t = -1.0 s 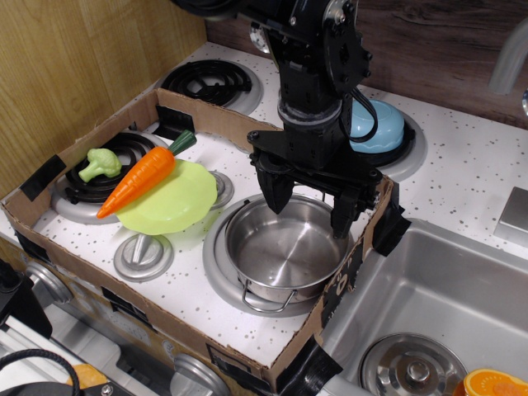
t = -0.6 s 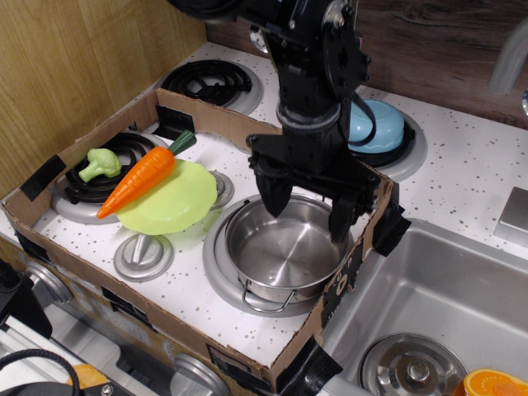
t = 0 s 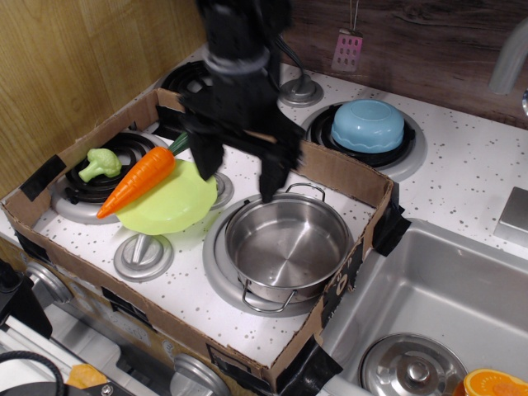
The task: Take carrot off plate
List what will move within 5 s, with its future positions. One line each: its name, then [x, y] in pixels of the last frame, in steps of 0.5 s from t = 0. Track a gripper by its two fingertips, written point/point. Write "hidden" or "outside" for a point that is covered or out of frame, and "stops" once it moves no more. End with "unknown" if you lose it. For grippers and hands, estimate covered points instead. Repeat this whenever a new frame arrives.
orange toy carrot: [144, 176] [144, 176] [144, 176] [144, 176] [144, 176] [143, 168] [147, 144] [143, 167] [132, 221] [163, 260] [181, 290]
black robot gripper: [206, 179]/[267, 201] [142, 143]/[193, 170] [125, 158]/[167, 188] [125, 163]/[160, 193] [126, 168]/[157, 195] [130, 167]/[153, 186] [134, 143]/[163, 160] [124, 172]/[163, 178] [105, 238]/[157, 225] [137, 278]/[182, 258] [155, 308]/[198, 285]

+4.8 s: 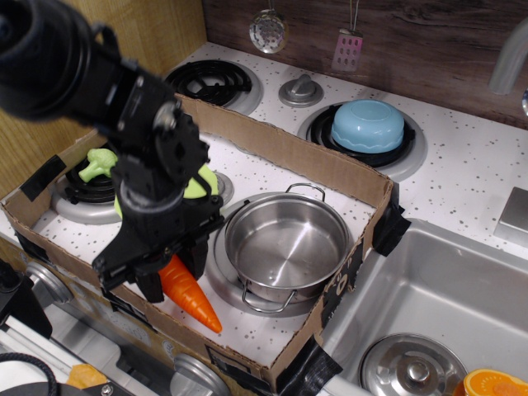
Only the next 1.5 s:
orange toy carrot: [180, 283] [185, 298] [203, 300] [217, 303]
black robot gripper: [153, 301]/[197, 278] [151, 308]/[196, 284] [123, 273]/[184, 249] [100, 245]/[175, 221]

